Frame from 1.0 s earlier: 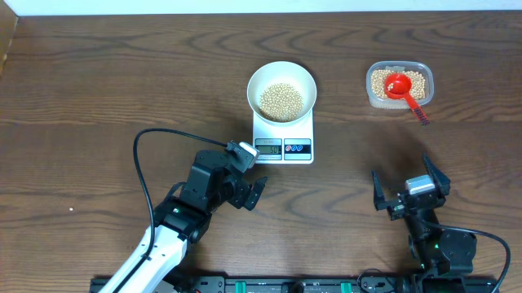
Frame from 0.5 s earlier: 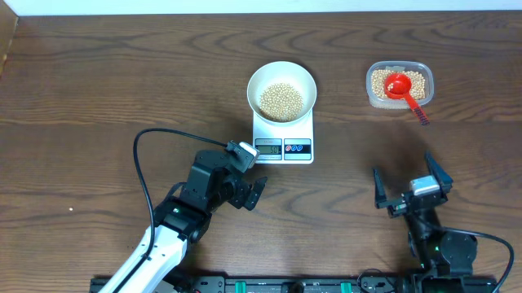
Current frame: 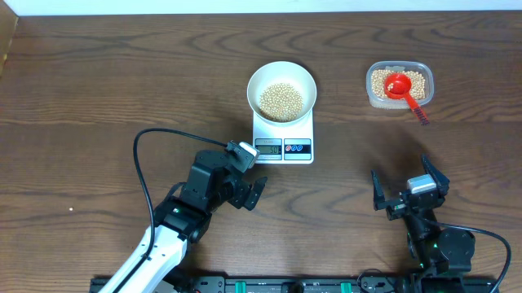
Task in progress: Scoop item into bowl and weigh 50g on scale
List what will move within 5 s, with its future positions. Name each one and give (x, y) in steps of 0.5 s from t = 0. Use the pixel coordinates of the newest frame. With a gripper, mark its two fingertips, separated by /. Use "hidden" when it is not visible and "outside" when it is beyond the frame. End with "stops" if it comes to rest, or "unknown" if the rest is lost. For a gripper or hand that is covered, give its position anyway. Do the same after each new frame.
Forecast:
robot's left gripper: (234, 157)/(265, 179) (234, 157)/(265, 179) (234, 157)/(265, 179) (232, 157)/(264, 179) (223, 148)/(258, 171) (189, 147)/(230, 161) (168, 161)/(209, 168) (157, 163)/(200, 167) stops

